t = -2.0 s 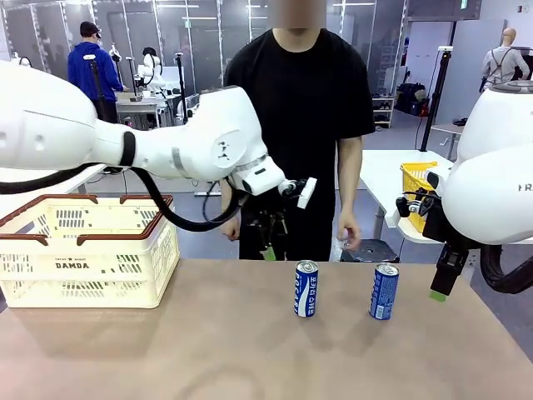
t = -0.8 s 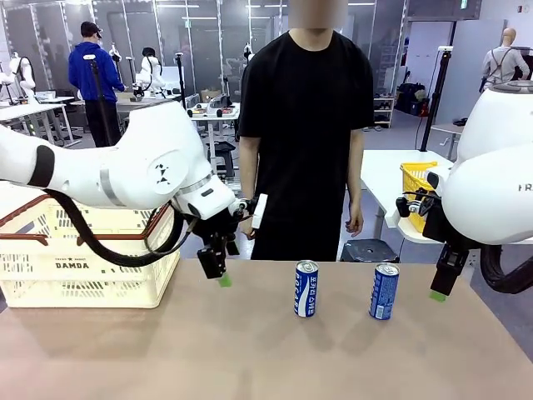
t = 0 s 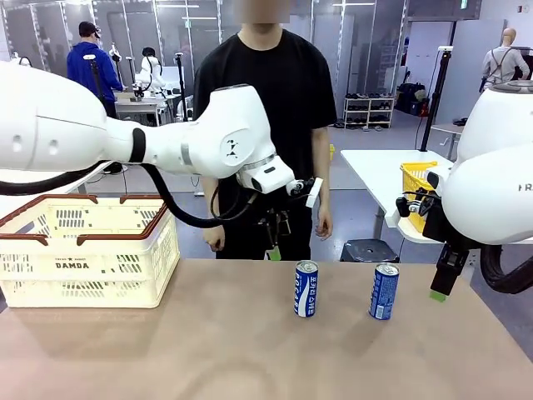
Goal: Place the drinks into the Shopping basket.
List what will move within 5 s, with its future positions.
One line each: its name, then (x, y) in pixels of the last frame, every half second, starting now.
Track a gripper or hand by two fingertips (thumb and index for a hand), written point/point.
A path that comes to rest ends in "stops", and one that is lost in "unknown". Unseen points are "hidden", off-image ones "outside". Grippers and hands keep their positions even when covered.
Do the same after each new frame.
blue and white drink can: (306, 289) (306, 289) (306, 289) (306, 289) (306, 289) (306, 289) (303, 287) (299, 283) (296, 279) (255, 257) (206, 231)
hand on the left: (222, 248)/(216, 251) (204, 251)/(197, 253) (202, 253)/(195, 255) stops
hand on the right: (316, 233)/(321, 239) (303, 228)/(306, 235) (297, 228)/(299, 235) (290, 227)/(293, 235) stops
robot's left gripper: (277, 255)/(286, 231) (295, 261)/(304, 238) (306, 272)/(312, 248) (306, 277)/(312, 254) (304, 282)/(310, 259) (306, 285)/(311, 264) (307, 285)/(311, 270) (308, 282)/(309, 277) (301, 281)/(305, 268) (269, 240)/(272, 229) (210, 219)/(214, 206)

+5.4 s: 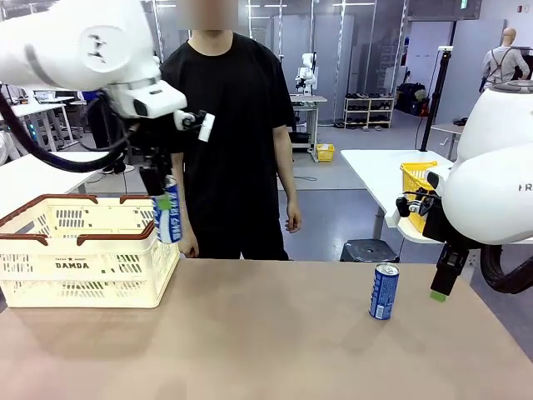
blue and white drink can: (167, 210) (151, 204) (136, 199) (121, 193) (108, 192) (95, 190) (93, 194) (97, 201) (104, 215) (109, 223) (115, 231)
robot's left gripper: (165, 205)/(169, 191) (133, 201)/(136, 186) (136, 205)/(139, 191) (119, 190)/(122, 176) (104, 177)/(107, 164) (93, 186)/(97, 175) (92, 190)/(96, 179) (92, 198)/(97, 187) (102, 211)/(107, 200) (107, 219)/(112, 209) (108, 226)/(113, 215)

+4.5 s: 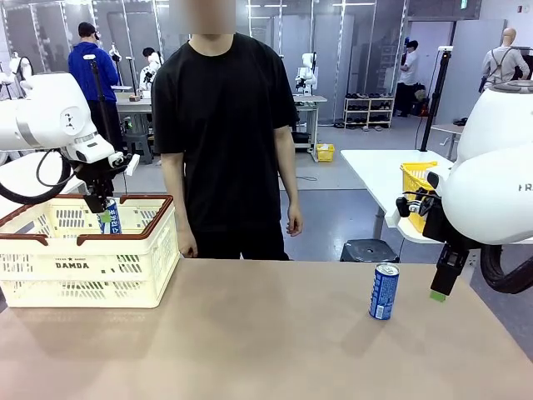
blue and white drink can: (109, 223) (115, 231) (121, 239) (125, 246) (127, 249) stops
hand on the left: (197, 255)/(190, 258) (196, 255)/(189, 258) (195, 255)/(189, 258) (195, 255)/(188, 258) (195, 255)/(188, 258) (201, 255)/(195, 257) (214, 254)/(207, 256) (230, 251)/(223, 254) (246, 249)/(239, 252) (258, 246)/(251, 249) (251, 243)/(245, 246)
hand on the right: (287, 229)/(291, 236) (287, 229)/(291, 236) (287, 228)/(291, 235) (285, 227)/(289, 235) (284, 227)/(287, 234) (290, 226)/(293, 233) (302, 224)/(305, 231) (318, 225)/(321, 232) (333, 225)/(337, 233) (345, 227)/(348, 234) (341, 232)/(344, 239)
robot's left gripper: (107, 219)/(112, 209) (108, 226)/(113, 215) (116, 236)/(122, 225) (122, 243)/(128, 232) (122, 245)/(130, 235) (120, 247)/(130, 235) (116, 246)/(129, 230) (114, 241)/(127, 225) (114, 242)/(127, 226) (115, 240)/(128, 224) (102, 223)/(116, 207)

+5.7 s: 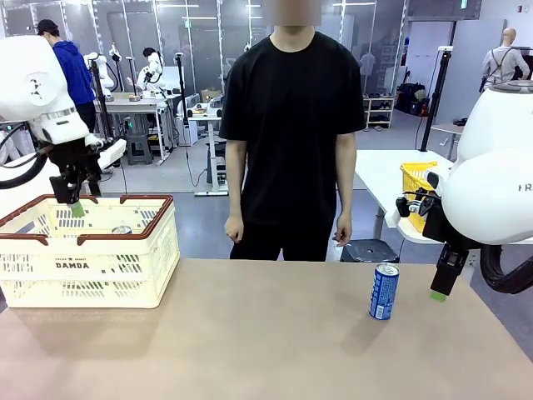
hand on the left: (241, 239)/(236, 242) (225, 242)/(219, 245) (210, 247)/(204, 249) (197, 252)/(191, 255) (197, 254)/(191, 257) (208, 255)/(202, 258) (228, 254)/(222, 257) (249, 253)/(242, 257) (260, 252)/(253, 256) (266, 251)/(259, 254) (267, 249)/(260, 253)
hand on the right: (336, 238)/(339, 245) (319, 237)/(322, 244) (304, 235)/(307, 242) (290, 233)/(293, 239) (286, 227)/(290, 233) (291, 223)/(295, 228) (307, 223)/(310, 228) (325, 224)/(329, 230) (338, 225)/(342, 232) (346, 226)/(350, 233) (350, 227)/(353, 235)
robot's left gripper: (80, 214)/(98, 195) (62, 261)/(89, 239) (63, 285)/(91, 258) stops
robot's right gripper: (450, 266)/(437, 297) (450, 266)/(437, 297) (450, 266)/(437, 297) (450, 266)/(437, 297) (433, 250)/(421, 277) (403, 242)/(390, 263) (399, 241)/(386, 260) (399, 251)/(386, 269) (398, 260)/(387, 277) (396, 267)/(386, 283) (393, 271)/(384, 288)

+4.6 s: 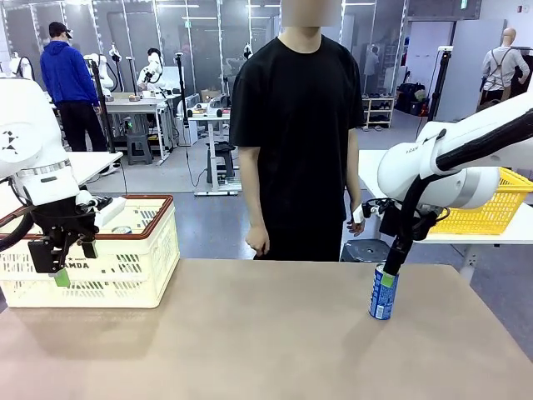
blue and white drink can: (384, 292) (384, 292) (384, 292) (384, 290) (356, 284) (323, 283) (293, 300) (279, 308) stops
hand on the left: (267, 251)/(261, 254) (266, 249)/(260, 253) (265, 249)/(258, 252) (264, 249)/(257, 252) (256, 248)/(249, 251) (244, 247)/(237, 250) (224, 247)/(217, 250) (208, 249)/(201, 251) (194, 250)/(188, 252) (187, 249)/(182, 251) (189, 249)/(183, 251)
hand on the right: (348, 226)/(351, 233) (351, 227)/(354, 235) (351, 228)/(354, 236) (349, 228)/(353, 235) (345, 227)/(348, 235) (337, 228)/(340, 235) (319, 229)/(323, 236) (304, 229)/(307, 236) (290, 228)/(294, 235) (283, 227)/(286, 234) (283, 228)/(287, 235)
robot's right gripper: (396, 268)/(386, 284) (392, 272)/(384, 289) (389, 278)/(383, 289) (387, 279)/(384, 287) (374, 263)/(370, 275) (321, 269)/(319, 284) (284, 289)/(283, 307) (277, 294)/(278, 311) (277, 286)/(279, 314) (277, 284)/(280, 313) (288, 262)/(294, 291)

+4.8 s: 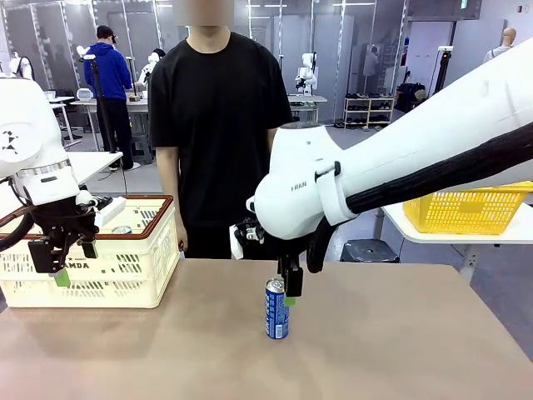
hand on the left: (186, 248)/(181, 251) (193, 250)/(187, 252) stops
robot's left gripper: (64, 284)/(92, 258) (64, 284)/(92, 258) (64, 284)/(92, 258) (64, 284)/(92, 258) (65, 284)/(92, 258) (137, 266)/(157, 236) (231, 230)/(244, 204) (268, 243)/(281, 220) (272, 253)/(285, 230) (273, 252)/(286, 230) (273, 267)/(287, 246)
robot's right gripper: (283, 274)/(288, 303) (299, 234)/(307, 264) (372, 205)/(387, 235) (428, 222)/(442, 252) (432, 234)/(443, 264) stops

